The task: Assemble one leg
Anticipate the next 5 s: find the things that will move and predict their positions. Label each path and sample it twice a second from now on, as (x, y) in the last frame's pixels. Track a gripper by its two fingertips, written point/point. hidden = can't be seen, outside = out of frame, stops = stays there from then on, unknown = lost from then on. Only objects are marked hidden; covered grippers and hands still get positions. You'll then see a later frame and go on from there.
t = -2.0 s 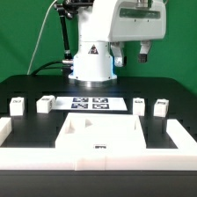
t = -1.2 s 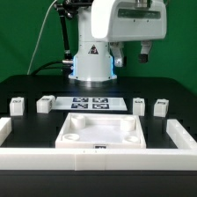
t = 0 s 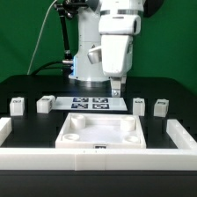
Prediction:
white square tabletop: (102, 131) (102, 131) (101, 132) (101, 133) (101, 134) (116, 134) (138, 135) stops
gripper: (116, 96)/(120, 91) (111, 124)/(109, 115) (108, 130)/(108, 120) (107, 126)/(108, 124) (107, 125)/(107, 124) (116, 126)/(116, 125) (136, 126)/(136, 124) (137, 128)/(135, 122) (138, 131)/(134, 119) (139, 129)/(135, 117) (143, 98)/(142, 91)

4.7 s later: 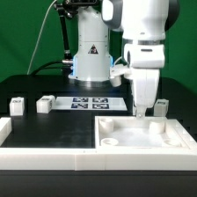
gripper: (140, 117)/(137, 107) (143, 99)/(142, 91) (138, 98)/(149, 92) (142, 95)/(165, 92) (143, 94)/(170, 92) (150, 94)/(177, 94) (154, 96)/(180, 96) (149, 96)/(175, 97) (147, 96)/(172, 97) (146, 96)/(171, 98) (154, 100)/(179, 103)

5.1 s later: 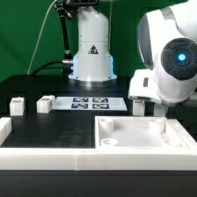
white table leg with tags: (161, 108) (163, 108) (165, 108) (164, 104) (163, 89) (161, 85) (158, 81) (152, 76) (152, 79) (154, 82) (157, 87)
gripper: (155, 101)/(180, 104) (154, 105)/(179, 108) (161, 106)/(172, 107) (160, 106)/(172, 106) (157, 83)/(169, 84) (160, 86)/(172, 86) (152, 78)/(165, 77) (144, 69)/(157, 68) (145, 75)/(158, 74) (146, 75)/(159, 74) (150, 79)/(164, 78)

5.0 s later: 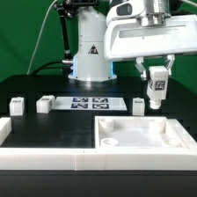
white table leg with tags: (157, 87) (172, 92) (176, 96) (175, 100) (173, 111) (176, 120) (175, 125) stops
gripper: (150, 79)/(164, 78) (165, 84)/(180, 83) (166, 86)/(180, 85) (167, 92)/(181, 90) (163, 99)/(178, 97) (166, 112)/(181, 110) (165, 118)/(180, 116) (160, 118)/(184, 115) (155, 115)/(187, 111) (156, 106)/(188, 103) (160, 111)/(192, 106)

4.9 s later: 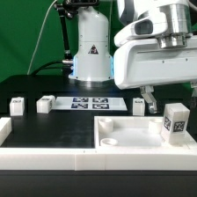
gripper: (160, 110)/(192, 106) (161, 112)/(192, 105) (162, 118)/(193, 109) (169, 117)/(184, 112) (165, 116)/(182, 116) (167, 115)/(183, 119) (173, 114)/(185, 120) (166, 112)/(195, 121) (163, 116)/outside (162, 121)/(195, 114) (167, 120)/(190, 115)

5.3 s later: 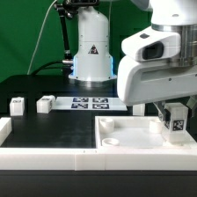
gripper: (168, 120)/(184, 116) (166, 118)/(183, 120) (169, 118)/(183, 123) (172, 117)/(184, 123) (162, 117)/(195, 124) (161, 121)/outside (161, 125)/(193, 117) (168, 123)/(183, 119) (165, 122)/(183, 121) (166, 120)/(181, 124) (170, 119)/(181, 125)

